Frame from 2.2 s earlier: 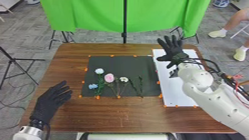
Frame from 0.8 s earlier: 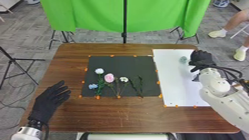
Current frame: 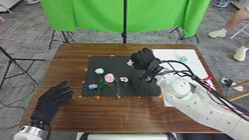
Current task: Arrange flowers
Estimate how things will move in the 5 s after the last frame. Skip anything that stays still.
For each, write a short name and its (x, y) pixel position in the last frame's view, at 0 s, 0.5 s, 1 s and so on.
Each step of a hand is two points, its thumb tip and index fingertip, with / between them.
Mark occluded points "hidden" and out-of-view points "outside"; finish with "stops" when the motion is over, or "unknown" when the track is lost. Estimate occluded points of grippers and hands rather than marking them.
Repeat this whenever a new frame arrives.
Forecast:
large white rose head: (133, 63) (136, 67) (135, 72) (134, 73) stops
teal flower head: (183, 59) (183, 59) (183, 59) (183, 59) hidden (183, 60) (181, 65) (177, 68) (179, 69) (176, 70) (165, 73)
right hand: (133, 65)/(132, 58) (137, 69)/(135, 62) (136, 72)/(135, 64) (136, 70)/(139, 60) (167, 60)/(168, 43) (180, 65)/(180, 53) (180, 64)/(177, 60) (172, 65)/(170, 58) (173, 68)/(174, 54) (175, 73)/(176, 66) (166, 75)/(167, 70)

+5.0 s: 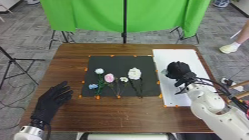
teal flower head: (165, 73) (149, 79) (148, 84) (148, 87) stops
left hand: (72, 96)/(73, 91) (72, 96)/(73, 91) (71, 96)/(72, 91) (71, 94)/(71, 89) (71, 91)/(71, 85) (71, 86)/(69, 79) (75, 87)/(74, 80) (79, 86)/(77, 80) (83, 87)/(81, 80) (85, 86)/(80, 78) (82, 89)/(82, 83)
right hand: (166, 75)/(167, 70) (153, 82)/(152, 75) (151, 86)/(150, 78) (160, 77)/(160, 69) (174, 59)/(179, 51) (175, 75)/(179, 68) (172, 80)/(177, 73) (167, 79)/(170, 72) (161, 80)/(164, 73) (163, 81)/(165, 75) (165, 81)/(166, 76)

